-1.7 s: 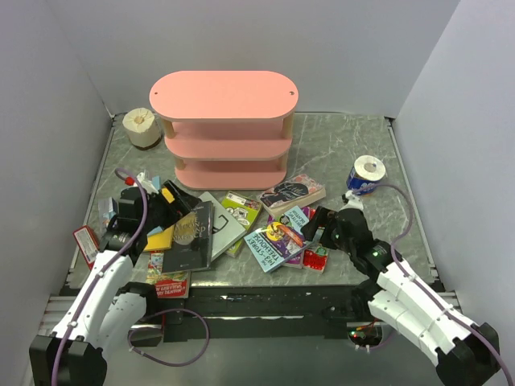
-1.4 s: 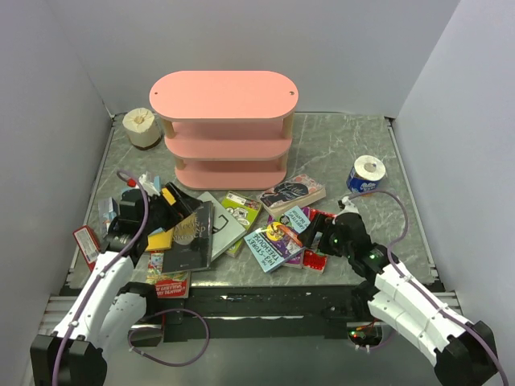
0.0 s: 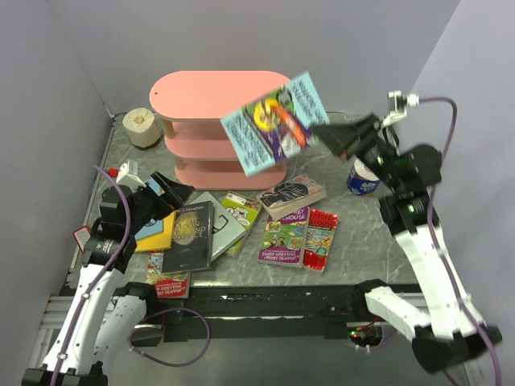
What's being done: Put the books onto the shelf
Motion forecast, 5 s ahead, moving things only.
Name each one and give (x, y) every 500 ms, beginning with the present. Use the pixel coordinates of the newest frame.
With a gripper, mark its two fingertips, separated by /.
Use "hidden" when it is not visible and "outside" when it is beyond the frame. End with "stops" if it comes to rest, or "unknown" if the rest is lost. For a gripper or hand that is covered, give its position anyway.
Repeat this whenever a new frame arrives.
light blue 143-Storey Treehouse book: (275, 124) (264, 110) (254, 95) (252, 93) (252, 93) (252, 94) (251, 94) (250, 94) (243, 93) (237, 93) (234, 92)
robot's left gripper: (174, 198)/(192, 187) (173, 197)/(190, 185) (171, 189)/(189, 176) (160, 154)/(179, 142) (162, 178)/(181, 166) (165, 182)/(183, 170) (165, 185)/(184, 173) (165, 186)/(183, 174) (166, 190)/(185, 178) (167, 191)/(186, 179) (172, 194)/(191, 183)
robot's right gripper: (310, 122)/(311, 122) (281, 72)/(282, 76) (276, 91)/(291, 102) (297, 80)/(308, 84) (285, 95)/(297, 99) (281, 100)/(297, 105) (283, 101)/(301, 106) (283, 89)/(298, 94) (268, 98)/(280, 101) (257, 97)/(275, 102) (306, 159)/(325, 165)

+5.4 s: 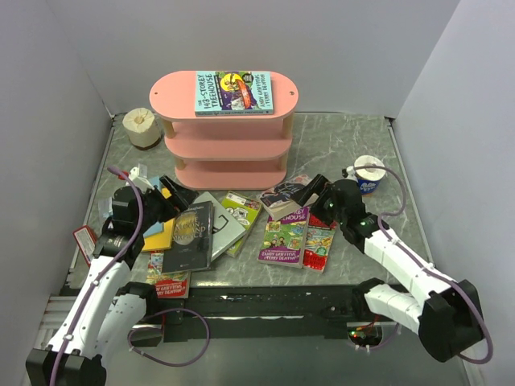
floral Little Women book: (291, 195) (291, 195) (295, 195) (293, 196) (267, 210) (249, 226) (247, 220) (223, 154) (208, 128) (216, 112) (235, 89)
robot's left gripper: (178, 203)/(196, 192) (178, 202)/(196, 192) (177, 204)/(195, 194) (175, 201)/(194, 189) (209, 190)/(217, 193) (222, 198)/(225, 209) (223, 204)/(223, 206) (189, 153)/(190, 154) (173, 136)/(173, 136) (174, 127)/(175, 126) (142, 142)/(158, 125)
robot's right gripper: (293, 196)/(311, 210) (301, 193)/(314, 212) (304, 190)/(307, 194) (305, 180)/(309, 182) (273, 202)/(275, 202) (247, 205)/(248, 204) (246, 201)/(248, 199) (273, 183)/(286, 171) (246, 161)/(253, 162) (233, 138)/(234, 138) (269, 76)/(271, 77)

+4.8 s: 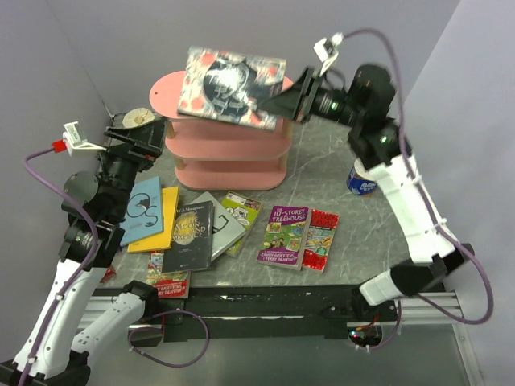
floral Little Women book: (232, 88) (241, 89) (244, 88) (245, 86) (249, 89) (250, 89) (249, 89) (249, 89) (244, 87) (240, 85) (235, 82)
robot's left gripper: (152, 129)/(164, 116) (144, 150)/(162, 132) (151, 154)/(170, 138) (152, 155)/(171, 139) (157, 154)/(176, 138) (162, 124)/(184, 110) (204, 98)/(219, 91) (206, 96)/(218, 91) (206, 96)/(215, 92) (203, 92)/(206, 91) (197, 90)/(199, 89)
robot's right gripper: (258, 104)/(260, 105) (268, 94)/(270, 97) (266, 96)/(268, 99) (266, 88)/(270, 96) (272, 84)/(286, 97) (290, 105)/(315, 110) (291, 103)/(299, 105) (284, 101)/(291, 104) (282, 98)/(287, 99) (278, 95)/(282, 96) (271, 91)/(276, 92)

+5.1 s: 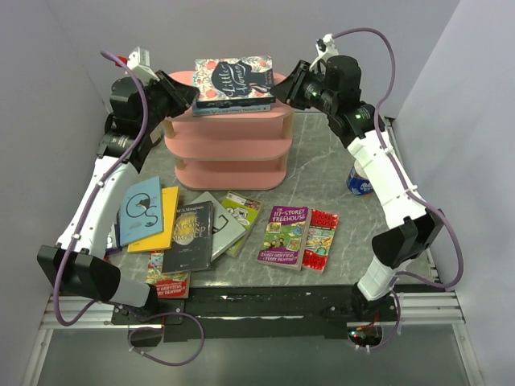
purple 117-Storey Treehouse book: (285, 236) (285, 236) (285, 236) (285, 236) (285, 236) (286, 237) (287, 237) (282, 237) (268, 237) (269, 241) (267, 232)
robot's left gripper: (195, 90)/(198, 89) (190, 87)/(192, 85) (178, 91)/(194, 83) (167, 145)/(184, 135) (228, 220)/(245, 217) (252, 226)/(269, 224) (268, 233)/(276, 232) (253, 225)/(270, 224) (221, 190)/(237, 194) (234, 206)/(237, 220) (229, 197)/(230, 210)
robot's right gripper: (270, 91)/(274, 92) (265, 94)/(269, 95) (261, 93)/(277, 98) (285, 165)/(299, 167) (287, 223)/(303, 231) (293, 236)/(311, 245) (281, 231)/(295, 239) (290, 237)/(295, 239) (269, 233)/(271, 232) (273, 235)/(272, 234) (274, 231)/(273, 230)

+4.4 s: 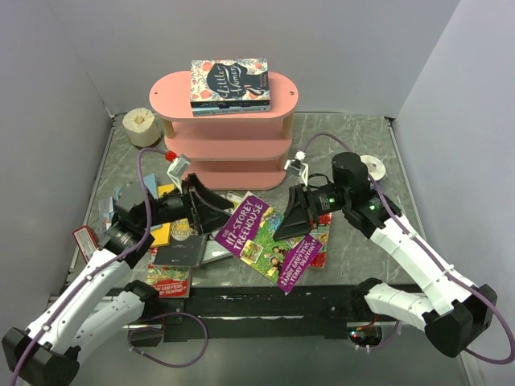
purple 117-Storey Treehouse book: (269, 242) (268, 233) (266, 224) (262, 198) (240, 87) (228, 44) (225, 54) (222, 67) (220, 74) stops
robot's left gripper: (233, 204)/(238, 217) (229, 197)/(230, 210) (235, 204)/(231, 217) (238, 208)/(237, 211) (212, 87)/(214, 88) (200, 56)/(202, 52) (203, 67)/(205, 64) (197, 80)/(206, 69) (177, 81)/(196, 69) (149, 90)/(170, 73) (165, 82)/(177, 71)
robot's right gripper: (273, 235)/(272, 234) (274, 232)/(274, 230) (269, 219)/(268, 218) (268, 210)/(267, 207) (295, 135)/(309, 130) (294, 124)/(307, 124) (294, 119)/(308, 120) (286, 120)/(300, 122) (286, 119)/(301, 122) (283, 114)/(297, 117) (269, 93)/(279, 96)

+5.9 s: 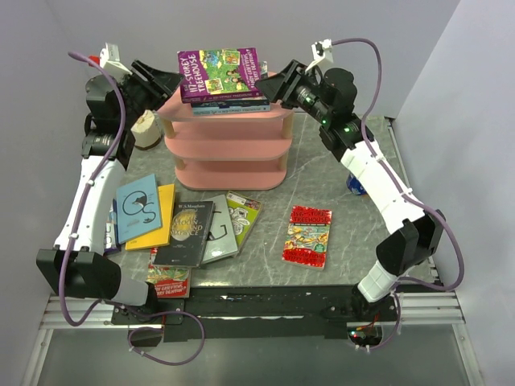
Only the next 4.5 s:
purple 117-Storey Treehouse book: (220, 75) (220, 75) (222, 74) (224, 73) (227, 71) (229, 67) (231, 68) stops
robot's left gripper: (174, 82)/(181, 74) (177, 78)/(182, 73) (180, 77)/(183, 74) (183, 75)/(185, 73) (187, 69)/(189, 67) (194, 67)/(196, 65) (196, 67)/(198, 65) (191, 70)/(201, 60) (172, 88)/(177, 84) (200, 172)/(206, 169)
robot's right gripper: (256, 82)/(266, 85) (256, 84)/(262, 86) (258, 85)/(262, 86) (259, 84)/(264, 85) (261, 85)/(266, 86) (263, 87)/(268, 88) (265, 89)/(269, 90) (264, 89)/(273, 92) (289, 101)/(298, 103) (285, 199)/(293, 201)

